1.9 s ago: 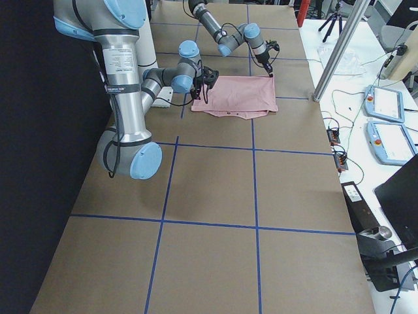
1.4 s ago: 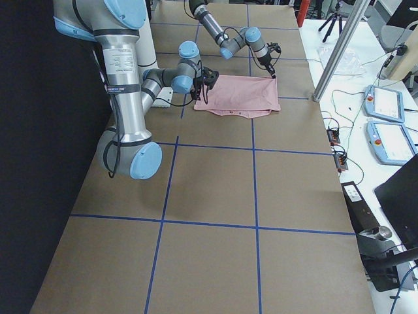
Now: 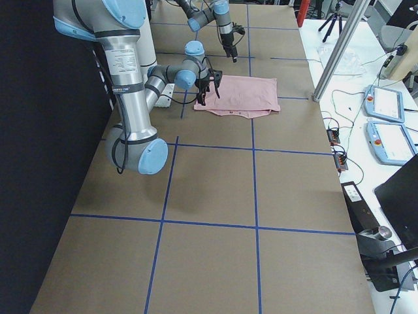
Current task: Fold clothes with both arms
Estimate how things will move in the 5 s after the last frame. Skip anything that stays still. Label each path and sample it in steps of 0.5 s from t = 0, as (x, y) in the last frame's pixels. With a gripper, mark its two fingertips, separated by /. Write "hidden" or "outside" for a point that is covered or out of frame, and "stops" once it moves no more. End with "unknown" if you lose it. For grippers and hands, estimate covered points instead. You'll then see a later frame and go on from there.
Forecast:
robot's left gripper: (229, 59)/(234, 64) (203, 68)/(209, 74) (195, 71)/(202, 78) (194, 73)/(201, 79) (195, 74)/(201, 79) (197, 76)/(201, 79) (200, 77)/(201, 78) (202, 76)/(202, 76) stops

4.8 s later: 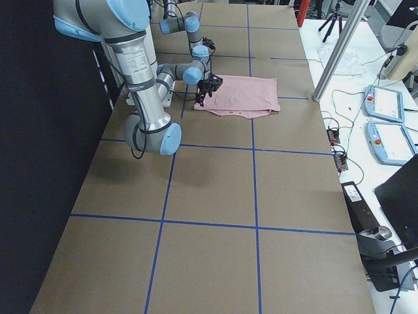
pink shirt: (239, 96) (239, 96) (239, 96) (239, 96) (239, 96) (239, 96) (236, 96) (229, 95) (224, 94) stops
robot's left gripper: (202, 74)/(202, 74) (202, 74)/(202, 74) (202, 74)/(202, 74) (202, 74)/(203, 74) (203, 74)/(203, 74) (203, 74)/(203, 74) (202, 73)/(202, 73) (193, 70)/(193, 70) (185, 63)/(186, 63) (188, 62)/(188, 62) (202, 65)/(202, 66)
robot's right gripper: (210, 97)/(202, 106) (208, 100)/(201, 109) (205, 100)/(198, 109) (204, 102)/(197, 110) (203, 104)/(198, 109) (201, 104)/(201, 105) (202, 101)/(202, 102) (198, 98)/(197, 99) (185, 89)/(185, 90) (193, 90)/(193, 91) (204, 92)/(203, 93)

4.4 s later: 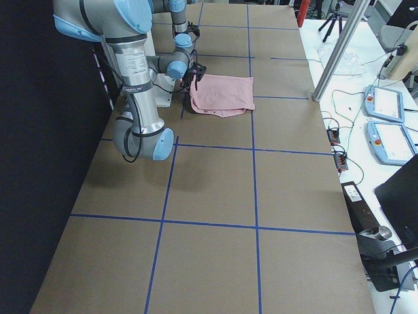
pink shirt: (221, 94) (224, 95) (227, 96) (233, 98) (246, 102) stops
robot's left gripper: (185, 62)/(185, 62) (199, 64)/(199, 64) (208, 65)/(208, 66) (221, 67)/(221, 67) (249, 71)/(252, 72) (255, 65)/(263, 68) (253, 56)/(259, 59) (254, 28)/(258, 32) outside/(250, 5) outside outside
robot's right gripper: (189, 90)/(189, 90) (202, 92)/(201, 93) (210, 92)/(209, 93) (228, 92)/(228, 93) (258, 99)/(258, 100) (277, 93)/(273, 101) (286, 93)/(282, 105) (275, 115)/(278, 128) (249, 154)/(255, 172) (232, 173)/(236, 195) (224, 181)/(226, 203)

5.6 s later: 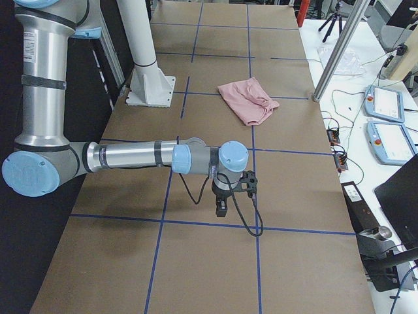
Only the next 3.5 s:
robot's right gripper: (218, 190)/(219, 212) (219, 197)/(220, 220) (223, 201)/(224, 225) stops

